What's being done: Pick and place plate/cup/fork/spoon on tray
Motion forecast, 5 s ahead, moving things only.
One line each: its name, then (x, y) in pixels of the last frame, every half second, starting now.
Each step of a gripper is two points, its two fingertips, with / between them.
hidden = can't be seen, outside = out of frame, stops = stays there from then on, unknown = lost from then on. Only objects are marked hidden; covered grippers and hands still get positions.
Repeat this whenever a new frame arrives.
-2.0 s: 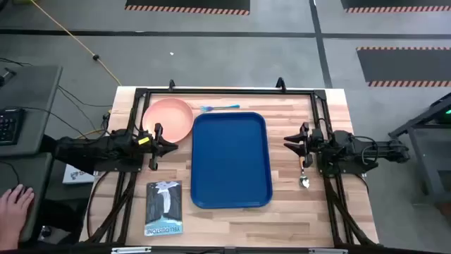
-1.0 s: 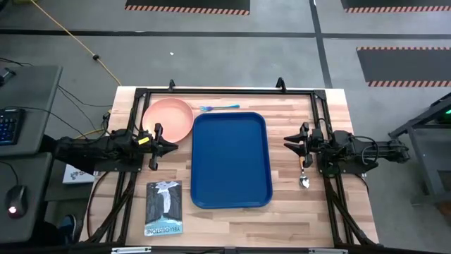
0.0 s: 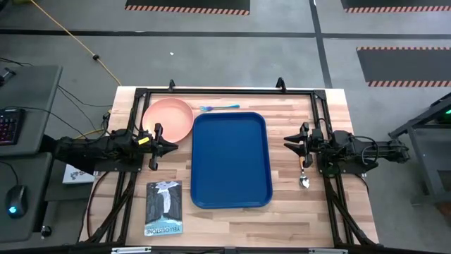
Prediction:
robot's right gripper: (284, 144)/(284, 139) (284, 144)/(284, 139) (284, 144)/(284, 139) (284, 143)/(284, 138) (298, 134)/(298, 128) (265, 134)/(265, 128) (271, 131)/(274, 127) (292, 157)/(297, 155) (300, 167)/(304, 165) (295, 167)/(300, 166) (287, 164)/(288, 163)

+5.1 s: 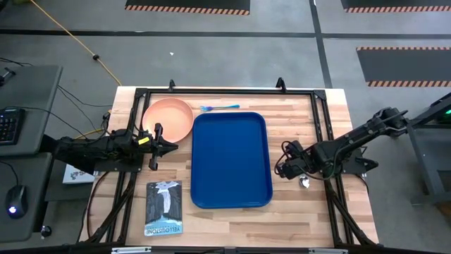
wooden-handled spoon: (303, 169) (303, 169) (303, 169) (303, 169) (301, 169) (298, 167) (266, 157) (237, 181) (234, 188) stops
robot's right gripper: (287, 164)/(289, 163) (293, 163)/(304, 161) (295, 164)/(307, 163) (297, 166)/(306, 165) (299, 165)/(300, 165) (299, 161)/(301, 160) (263, 158)/(264, 156) (231, 183)/(231, 181) (232, 189)/(232, 187) stops

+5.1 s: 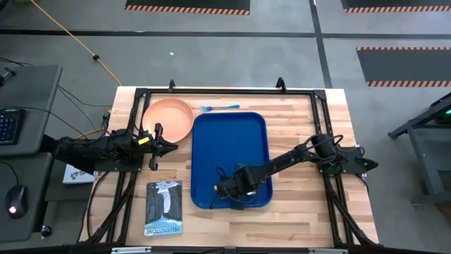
robot's left gripper: (178, 147)/(178, 148) (178, 147)/(178, 148) (178, 147)/(178, 148) (178, 147)/(178, 148) (178, 147)/(178, 148) (178, 147)/(178, 148) (178, 147)/(178, 148) (178, 146)/(178, 147) (174, 135)/(174, 137) (182, 129)/(185, 139) (174, 136)/(178, 146)
robot's right gripper: (235, 191)/(235, 188) (235, 191)/(235, 188) (235, 191)/(235, 188) (235, 191)/(235, 187) (238, 186)/(238, 180) (255, 162)/(256, 157) (251, 146)/(253, 141) (252, 136)/(254, 131) stops

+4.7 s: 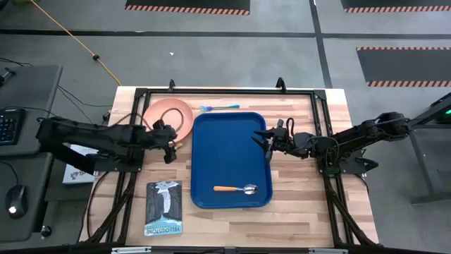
pink plate: (168, 121) (168, 120) (168, 116) (169, 113) (169, 113) (169, 113) (169, 113) (168, 110) (184, 104) (221, 136) (230, 147)
robot's left gripper: (177, 136)/(181, 146) (172, 135)/(177, 145) (172, 133)/(176, 140) (177, 127)/(177, 127) (177, 128)/(178, 132) (173, 129)/(177, 137) (174, 132)/(177, 139) (174, 131)/(175, 131) (186, 127)/(186, 127) (212, 160)/(212, 160) (217, 167)/(217, 168)

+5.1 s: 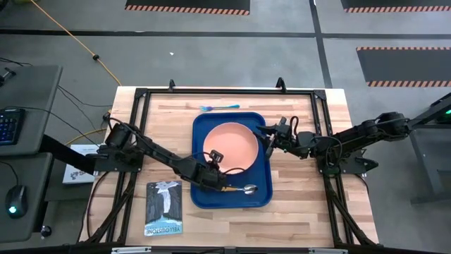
wooden-handled spoon: (236, 189) (236, 189) (236, 189) (234, 189) (224, 188) stops
pink plate: (230, 148) (232, 149) (233, 143) (232, 143) (225, 142) (223, 142) stops
blue tray: (231, 160) (231, 160) (231, 160) (230, 160) (221, 159) stops
robot's left gripper: (218, 169)/(218, 169) (222, 169)/(222, 170) (224, 160)/(222, 164) (216, 157)/(214, 164) (207, 155)/(205, 162) (202, 152)/(200, 158) (197, 152)/(195, 159) (197, 149)/(196, 156) (187, 129)/(189, 136) (191, 99)/(196, 104) (197, 99)/(201, 100)

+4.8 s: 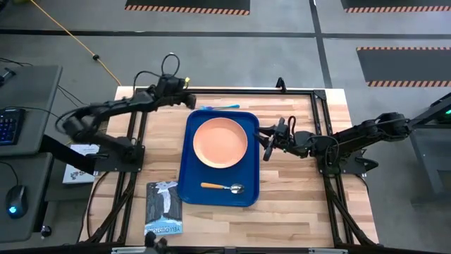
iridescent blue fork: (219, 107) (219, 107) (219, 107) (219, 107) (219, 102) (218, 97) (219, 89) (220, 101) (220, 108) (220, 121) (221, 130)
robot's left gripper: (190, 94)/(195, 97) (198, 106)/(202, 107) (197, 107)/(202, 109) (199, 108)/(204, 109) (201, 108)/(202, 108) (202, 97)/(202, 97) (198, 89)/(198, 89) (195, 102)/(195, 102) (194, 110)/(194, 110) (198, 117)/(198, 117) (202, 124)/(202, 124)
robot's right gripper: (252, 133)/(254, 129) (252, 134)/(254, 129) (252, 134)/(254, 129) (252, 134)/(254, 129) (252, 134)/(254, 129) (252, 134)/(254, 130) (252, 134)/(254, 130) (252, 134)/(254, 130) (252, 134)/(255, 129) (252, 133)/(254, 128) (235, 139)/(238, 131)

